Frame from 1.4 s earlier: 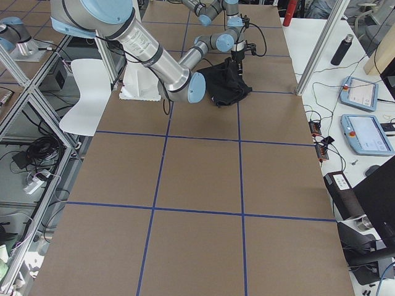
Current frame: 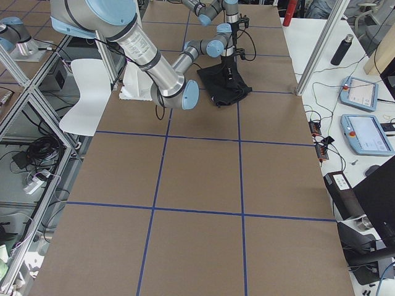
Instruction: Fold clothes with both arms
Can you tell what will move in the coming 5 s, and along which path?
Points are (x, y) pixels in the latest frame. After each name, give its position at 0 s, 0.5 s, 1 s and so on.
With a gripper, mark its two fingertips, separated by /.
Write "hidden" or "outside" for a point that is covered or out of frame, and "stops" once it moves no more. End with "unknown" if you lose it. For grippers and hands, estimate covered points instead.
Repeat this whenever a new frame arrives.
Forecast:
robot's left gripper: (235, 45)/(234, 51) (235, 45)/(234, 51) (235, 45)/(234, 51) (235, 45)/(234, 51) (235, 45)/(234, 51) (234, 45)/(233, 51) (236, 42)/(234, 48) (240, 28)/(237, 34) (244, 4)/(239, 12) outside/(227, 1) outside
robot's right gripper: (230, 81)/(230, 82) (228, 84)/(228, 84) (235, 82)/(235, 82) (251, 81)/(251, 81) (257, 89)/(257, 89) (260, 88)/(261, 92) (266, 87)/(269, 96) (262, 108)/(266, 119) (250, 134)/(257, 148) (228, 170)/(235, 189) (207, 195)/(211, 217)

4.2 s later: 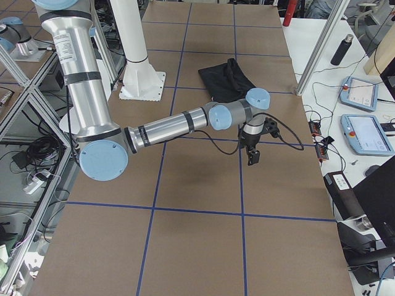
robot's left gripper: outside/(236, 5) outside outside stops
robot's right gripper: (242, 149)/(250, 164) (216, 186)/(222, 206) (207, 194)/(211, 217) (206, 194)/(208, 217) (198, 199)/(198, 223) (208, 190)/(209, 213) stops

